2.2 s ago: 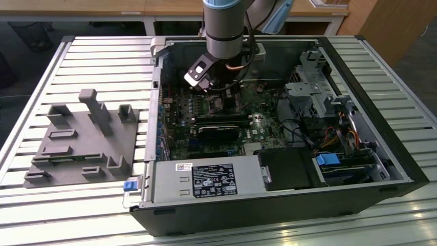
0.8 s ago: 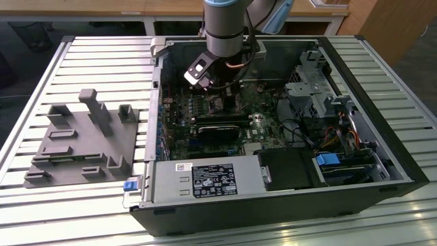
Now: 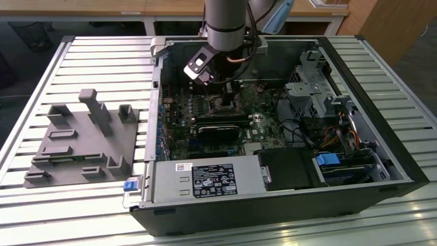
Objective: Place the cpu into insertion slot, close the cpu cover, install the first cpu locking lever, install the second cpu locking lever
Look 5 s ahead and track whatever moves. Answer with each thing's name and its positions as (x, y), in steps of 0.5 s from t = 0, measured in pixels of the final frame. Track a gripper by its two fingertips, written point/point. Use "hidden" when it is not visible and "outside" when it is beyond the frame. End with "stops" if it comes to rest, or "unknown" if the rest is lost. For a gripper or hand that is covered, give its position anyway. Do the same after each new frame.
gripper: (227, 111)/(225, 101) (226, 108)/(225, 104) (225, 105)/(225, 105) (225, 105)/(225, 104) (225, 104)/(225, 104) (225, 103)/(225, 103) (225, 101)/(225, 101) (225, 98)/(225, 98) (225, 94)/(225, 94) stops

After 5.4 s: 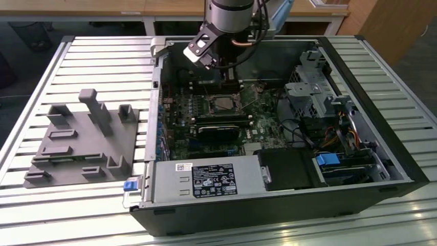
gripper: (225, 95)/(225, 94) (229, 95)/(229, 94) (229, 94)/(229, 93) (232, 93)/(232, 93) (237, 93)/(237, 92) (242, 93)/(242, 92) (243, 93)/(243, 93) (247, 93)/(247, 93) (251, 93)/(251, 92) (253, 93)/(253, 92) (255, 92)/(254, 92)

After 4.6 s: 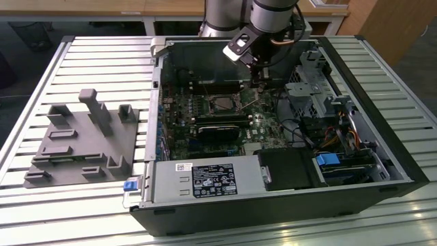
gripper: (253, 93)/(253, 92) (255, 92)/(255, 92) (257, 93)/(257, 92) (259, 93)/(259, 92) (261, 93)/(261, 92) (262, 93)/(262, 92) (263, 93)/(263, 92) (263, 94)/(263, 93) (263, 95)/(263, 94) stops

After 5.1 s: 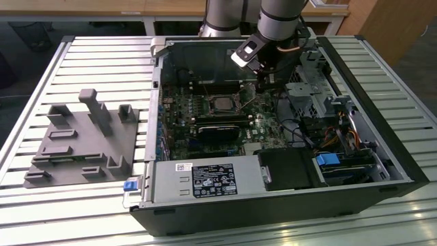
metal cpu socket cover: (247, 96) (245, 95) (243, 95) (241, 94) (239, 94) (236, 95) (231, 98) (227, 100) stops
gripper: (259, 96)/(259, 95) (255, 96)/(255, 96) (252, 97)/(251, 96) (248, 97)/(248, 96) (245, 97)/(245, 96) (243, 97)/(243, 97) (242, 98)/(242, 97) (240, 98)/(240, 97) (237, 98)/(237, 98) (232, 99)/(232, 98) (230, 101)/(229, 100)

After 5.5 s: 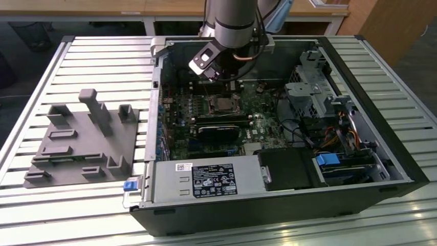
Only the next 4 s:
gripper: (228, 102)/(228, 101) (224, 103)/(224, 102) (221, 103)/(221, 102) (219, 104)/(219, 103) stops

